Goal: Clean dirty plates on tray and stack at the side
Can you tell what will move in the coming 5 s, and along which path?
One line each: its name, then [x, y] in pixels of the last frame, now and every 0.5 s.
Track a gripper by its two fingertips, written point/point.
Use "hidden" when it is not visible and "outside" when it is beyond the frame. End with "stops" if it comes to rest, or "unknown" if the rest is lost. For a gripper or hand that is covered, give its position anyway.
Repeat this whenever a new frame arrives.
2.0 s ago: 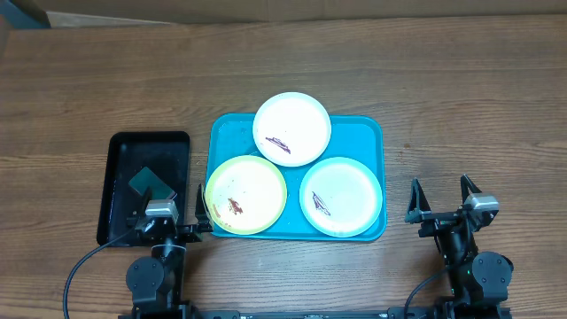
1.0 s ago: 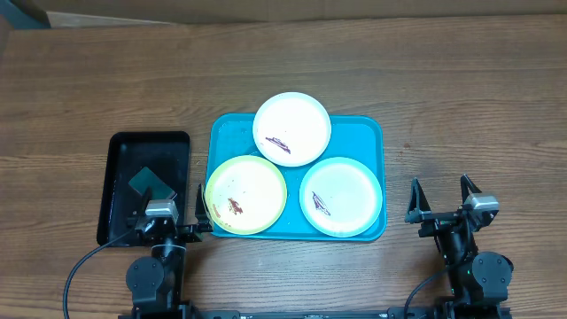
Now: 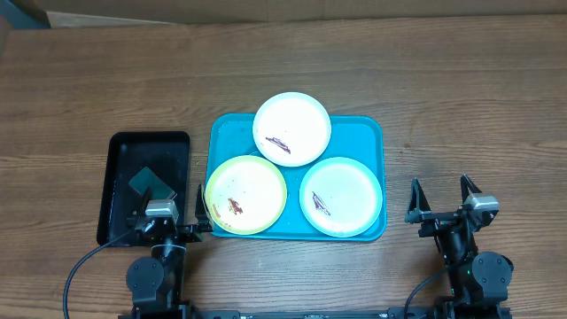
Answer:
robot's left gripper: [152, 189]/[199, 186] [152, 189]/[199, 186] [152, 189]/[199, 186] [152, 189]/[199, 186] [152, 189]/[199, 186] [152, 189]/[199, 186] [160, 179]/[207, 182] [194, 181]/[232, 219] [130, 174]/[182, 160] [109, 186]/[153, 156] [127, 207]/[161, 175]

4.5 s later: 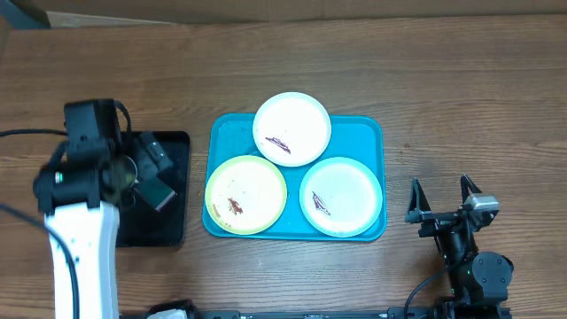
robot's left gripper: [109, 186]/[153, 156] [127, 207]/[161, 175] [138, 206]/[170, 177] [148, 213]/[178, 184] [160, 195]/[161, 194] [139, 200]/[169, 173] [148, 179]/[149, 179] [140, 203]/[170, 177] [157, 196]/[166, 187] [149, 194]/[168, 177] [153, 185]/[153, 184]

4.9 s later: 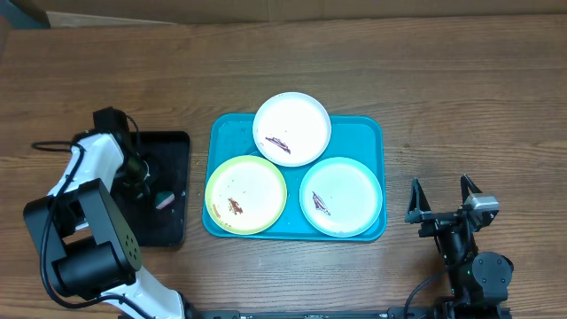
green sponge: [159, 194] [131, 161] [144, 171] [144, 170] [133, 163] [152, 152] [234, 181] [256, 190] stops
robot's left gripper: [157, 191]/[158, 190] [121, 141]/[121, 140] [139, 167]/[139, 166] [100, 124]/[101, 123] [141, 193]/[142, 192] [148, 131]/[149, 130] [253, 175]/[254, 175] [251, 184]/[262, 180] [218, 179]/[249, 167] [171, 171]/[221, 152] [155, 190]/[203, 166]
robot's right gripper: [415, 180]/[462, 177] [415, 180]/[462, 177] [415, 180]/[462, 177] [415, 180]/[462, 177] [415, 180]/[462, 177] [415, 180]/[462, 177] [415, 180]/[462, 177] [415, 180]/[462, 177] [415, 180]/[462, 177] [416, 178]/[463, 175] [388, 226]/[405, 187]

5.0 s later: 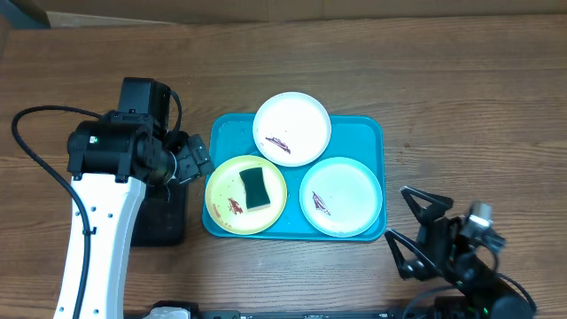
robot's left gripper: [155, 190]/[203, 166] [155, 189]/[203, 166] [156, 189]/[203, 165] [156, 190]/[202, 164] [157, 189]/[203, 164] [157, 189]/[203, 164] [158, 191]/[204, 166] [201, 190]/[220, 179] [224, 193]/[246, 178] [244, 194]/[267, 180] [246, 193]/[267, 182]
robot's right gripper: [388, 226]/[405, 187] [400, 168]/[430, 163] [342, 156]/[360, 153] [287, 174]/[303, 170] [279, 177]/[291, 173] [284, 178]/[292, 176] [286, 182]/[293, 180] stops

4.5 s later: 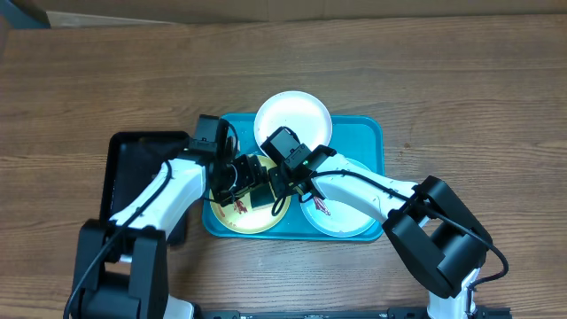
green sponge: [260, 187] [258, 188] [257, 189] [256, 191] [250, 197] [224, 206] [224, 206] [224, 206] [225, 203] [228, 196] [230, 188]
robot's left gripper: [244, 194]/[267, 180] [246, 193]/[267, 182] [247, 189]/[261, 181] [249, 188]/[253, 186] [240, 196]/[240, 195] [215, 200]/[216, 200] [251, 174]/[251, 174] [240, 192]/[240, 191] [206, 201]/[206, 201] [248, 158]/[248, 158] [244, 173]/[244, 173]

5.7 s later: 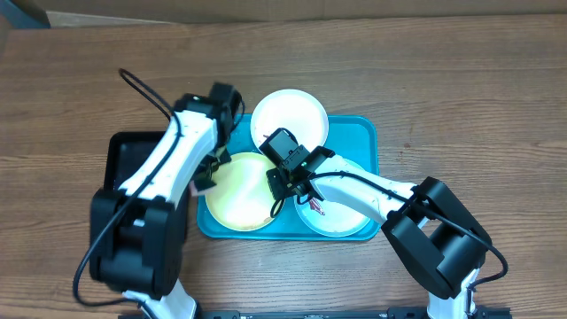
green sponge: [203, 180] [255, 187] [244, 199] [203, 195] [159, 176] [135, 179] [128, 183] stops
yellow plate: [245, 191] [245, 191] [245, 196] [245, 193] [242, 181] [228, 126] [209, 107] [226, 109] [257, 120] [335, 75] [424, 114]
robot's left gripper: [195, 171]/[195, 171] [252, 185]/[252, 185] [233, 202]/[233, 202] [201, 184]/[201, 184] [155, 160]/[156, 159] [117, 176]/[117, 176] stops
robot's right gripper: [284, 183]/[287, 182] [284, 183]/[287, 182] [283, 184]/[286, 183] [284, 183]/[284, 183] [283, 172]/[283, 172] [281, 113]/[281, 113] [234, 107]/[234, 107] [243, 105]/[243, 105] [277, 123]/[277, 123] [396, 90]/[396, 90] [476, 145]/[476, 145]

